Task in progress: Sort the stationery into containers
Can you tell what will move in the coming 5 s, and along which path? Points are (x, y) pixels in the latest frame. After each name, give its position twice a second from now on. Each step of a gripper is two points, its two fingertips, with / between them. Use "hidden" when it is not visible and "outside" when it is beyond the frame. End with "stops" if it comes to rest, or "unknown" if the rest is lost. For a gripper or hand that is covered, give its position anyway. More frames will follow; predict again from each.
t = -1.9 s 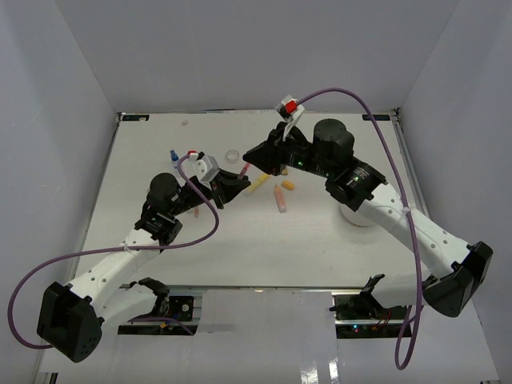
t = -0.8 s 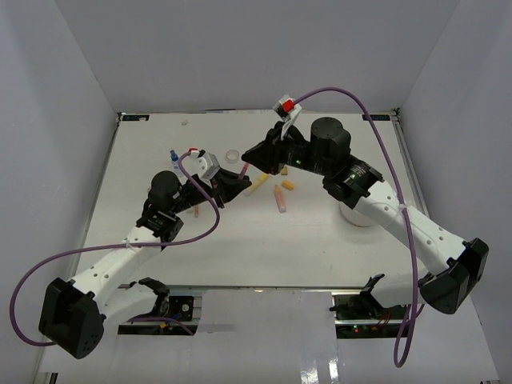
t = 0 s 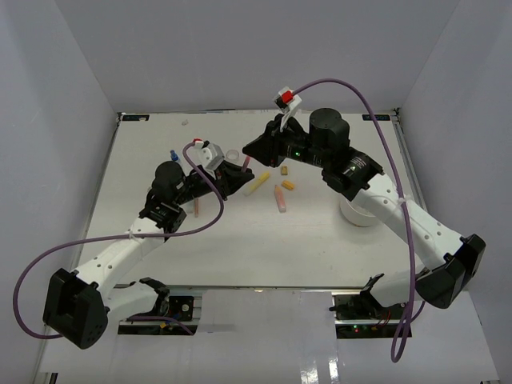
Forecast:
purple pen: (245, 166) (247, 163) (248, 161) (247, 161) (246, 170) (245, 185) (259, 188) (316, 170) (356, 181) (354, 194) (355, 198)
robot's left gripper: (253, 171)/(255, 174) (254, 168)/(255, 170) (254, 164)/(256, 166) (253, 164)/(255, 166) (251, 174)/(253, 177) (251, 178)/(253, 183) (248, 174)/(256, 193) (227, 167)/(247, 183) (201, 172)/(226, 178) (195, 172)/(222, 176) (194, 173)/(220, 175)
robot's right gripper: (243, 151)/(245, 149) (243, 151)/(245, 149) (244, 150)/(247, 148) (243, 149)/(246, 147) (241, 155)/(243, 153) (243, 173)/(246, 171) (248, 175)/(250, 174) (315, 155)/(319, 155) (361, 163)/(365, 163) (354, 180)/(358, 180) (347, 164)/(370, 167)

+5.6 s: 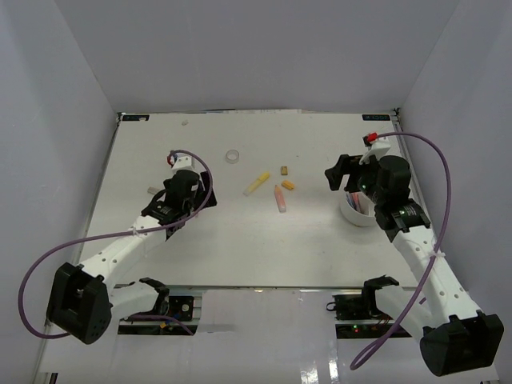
orange pen: (196, 205) hidden hidden hidden (231, 187) (244, 179) (257, 177) (262, 178) (264, 179) (270, 183) (270, 189)
robot's left gripper: (188, 198)/(212, 194) (189, 219)/(206, 214) (190, 215)/(202, 212) (198, 211)/(201, 211) (223, 208)/(225, 208) (249, 188)/(251, 189) (255, 190)/(256, 192) (257, 191)/(258, 193) (257, 192)/(259, 195) (248, 180)/(260, 194) (260, 173)/(268, 186)
robot's right gripper: (326, 171)/(350, 168) (319, 178)/(342, 174) (318, 179)/(340, 175) (317, 180)/(339, 175) (308, 185)/(328, 178) (277, 195)/(291, 185) (260, 187)/(269, 178) (257, 184)/(261, 179) (256, 183)/(257, 182) (268, 183)/(270, 181) (265, 193)/(266, 191)

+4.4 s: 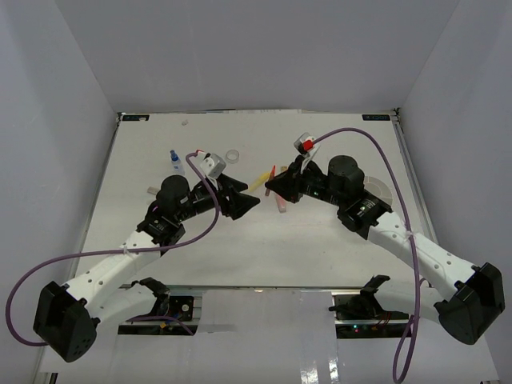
orange pen: (270, 181) (270, 189) (268, 191) (267, 191) (267, 192) (268, 192) (269, 192) (269, 191) (270, 190) (285, 184) (294, 190)
robot's left gripper: (248, 186)/(260, 199) (257, 172)/(266, 185) (265, 177)/(270, 187) (269, 179)/(272, 187) (271, 182)/(272, 184) (271, 182)/(271, 184) (272, 182)/(272, 183) (272, 179)/(273, 181) (272, 179)/(273, 183) (250, 168)/(267, 180) (158, 192)/(180, 177)
robot's right gripper: (265, 182)/(267, 181) (266, 191)/(267, 189) (263, 194)/(264, 192) (263, 195)/(264, 193) (263, 196)/(263, 193) (262, 197)/(264, 193) (259, 198)/(261, 191) (257, 201)/(259, 194) (257, 198)/(258, 196) (272, 190)/(274, 188) (285, 196)/(287, 194)

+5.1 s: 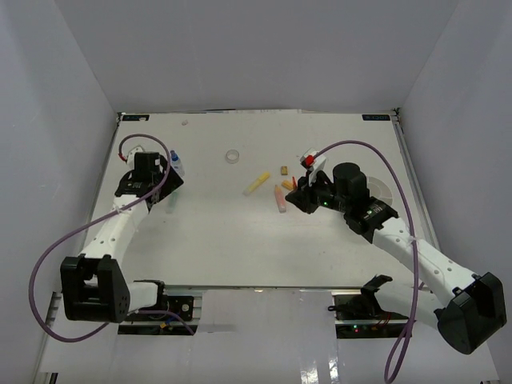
orange pen: (295, 190) (298, 191) (300, 193) (300, 194) (300, 194) (300, 194) (295, 199) (278, 202) (249, 201) (243, 196) (244, 189)
clear pen cap: hidden hidden (154, 202) (154, 202) (154, 202) (154, 203) (153, 203) hidden (227, 146) (232, 155) (234, 161)
robot's left gripper: (155, 197)/(176, 182) (147, 208)/(156, 193) (149, 210)/(155, 196) (150, 211)/(155, 198) (150, 211)/(153, 200) (149, 211)/(152, 201) (150, 207)/(151, 205) (154, 163)/(156, 160) (224, 144)/(225, 145) (235, 157)/(236, 159) (237, 162)/(237, 165)
robot's right gripper: (286, 196)/(288, 194) (288, 197)/(290, 195) (289, 197)/(291, 195) (289, 199)/(291, 197) (289, 199)/(290, 197) (288, 199)/(290, 197) (287, 201)/(289, 199) (267, 209)/(268, 207) (236, 209)/(237, 207) (232, 208)/(234, 206) (232, 196)/(233, 193)

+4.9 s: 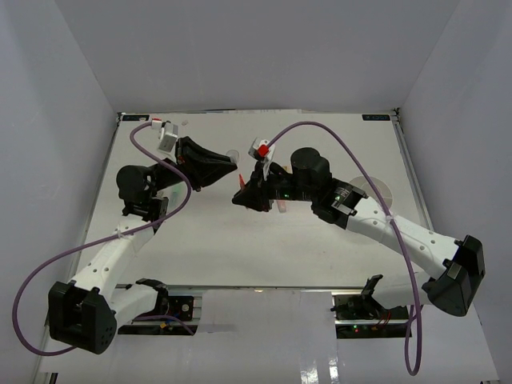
clear pen cap: (234, 161) (234, 160) (236, 161) (238, 163) (239, 164) (239, 164) (238, 164) (239, 164) (239, 165) (240, 168) (241, 169)
robot's left gripper: (236, 161)/(237, 164) (236, 161)/(237, 163) (237, 159)/(237, 162) (241, 162)/(241, 165) (242, 164)/(242, 167) (242, 166)/(242, 169) (242, 165)/(242, 168) (242, 165)/(242, 168) (242, 166)/(242, 168) (243, 169)/(243, 172) (243, 170)/(243, 173)

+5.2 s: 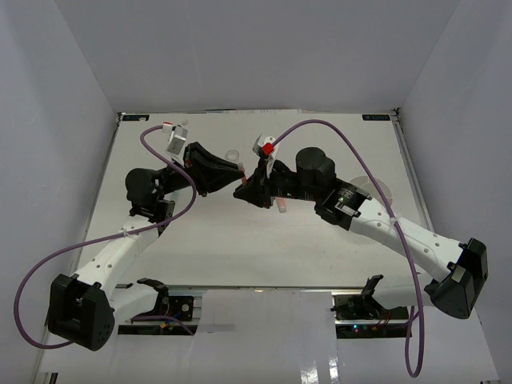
orange pen: (246, 185) (248, 185) (249, 181) (250, 179) (251, 174) (253, 172) (258, 173) (261, 175) (261, 180) (262, 184) (258, 189)
clear pen cap: (242, 169) (242, 169) (243, 166) (245, 163) (245, 158) (247, 156) (254, 155) (259, 158) (260, 163) (262, 167) (261, 174)
robot's left gripper: (244, 170)/(244, 173) (245, 171)/(245, 174) (246, 168)/(247, 171) (249, 167)/(249, 170) (249, 162)/(250, 165) (251, 162)/(251, 164) (255, 155)/(255, 158) (262, 161)/(262, 163) (261, 164)/(262, 167) (263, 168)/(264, 170) (262, 176)/(263, 179)
robot's right gripper: (234, 191)/(235, 188) (236, 191)/(237, 189) (237, 187)/(238, 184) (240, 185)/(241, 183) (239, 180)/(241, 177) (241, 178)/(243, 175) (244, 173)/(245, 171) (249, 177)/(251, 175) (248, 175)/(254, 165) (256, 187)/(268, 168) (260, 172)/(272, 158)

